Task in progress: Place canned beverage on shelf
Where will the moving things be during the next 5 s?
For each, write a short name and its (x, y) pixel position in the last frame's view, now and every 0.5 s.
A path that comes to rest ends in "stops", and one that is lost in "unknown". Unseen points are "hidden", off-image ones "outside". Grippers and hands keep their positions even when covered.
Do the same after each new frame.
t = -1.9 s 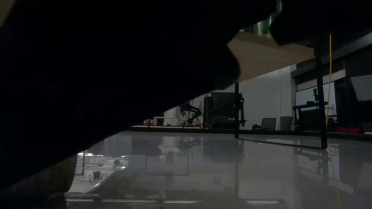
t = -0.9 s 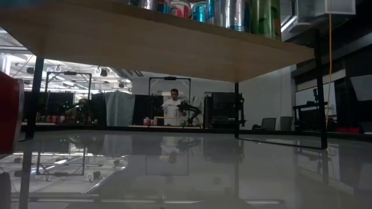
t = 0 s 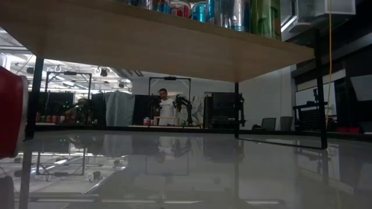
red Fanta can: (4, 112) (6, 111) (9, 110) stops

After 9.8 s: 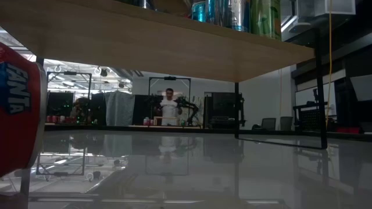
silver and blue beverage can: (173, 2) (173, 2) (172, 2) (170, 2) (165, 2) (164, 1) (175, 2) (183, 2) (184, 2) (179, 2) (177, 2)

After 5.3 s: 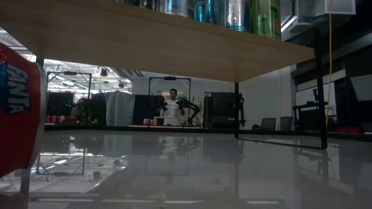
silver and blue beverage can: (177, 2) (177, 2) (177, 2) (174, 2) (171, 2) (168, 2) (167, 2) (163, 2) (160, 2) (158, 2) (155, 2)

